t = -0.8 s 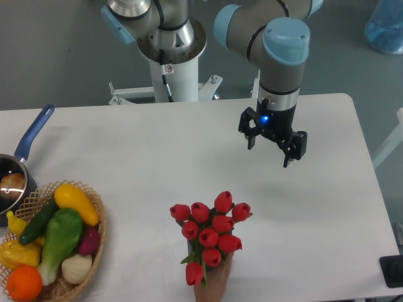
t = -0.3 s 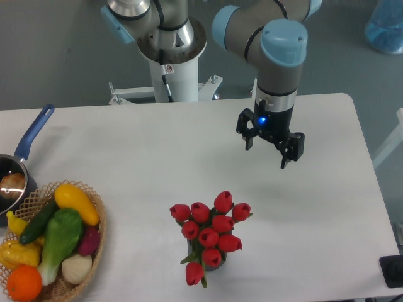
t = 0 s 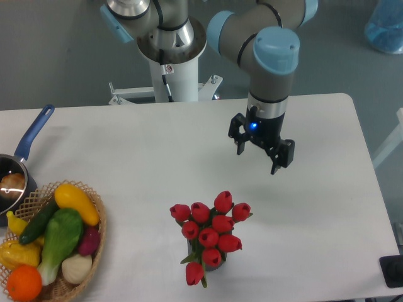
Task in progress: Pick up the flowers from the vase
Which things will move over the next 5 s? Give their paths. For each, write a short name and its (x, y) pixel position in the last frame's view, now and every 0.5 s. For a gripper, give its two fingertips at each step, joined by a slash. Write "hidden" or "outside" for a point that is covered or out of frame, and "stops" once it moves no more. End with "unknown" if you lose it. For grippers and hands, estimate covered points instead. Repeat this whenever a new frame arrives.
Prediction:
red tulip bouquet: (210, 235) (210, 235) (210, 235) (210, 235) (209, 235) (208, 235) (210, 233) (220, 220) (237, 200) (255, 182) (267, 167)
dark ribbed cylindrical vase: (208, 242) (208, 242) (208, 242) (208, 242) (208, 242) (208, 242) (208, 242) (208, 241) (210, 237) (215, 233) (221, 232)
gripper: (273, 171)/(241, 153) (252, 181)/(222, 161) (242, 194)/(211, 173) (252, 228)/(217, 203) (246, 238)/(211, 212) (229, 244)/(196, 215) (210, 234)/(207, 231) (218, 226)/(215, 223) (232, 201)/(227, 197) (248, 187)/(244, 183) (256, 175)/(251, 171)

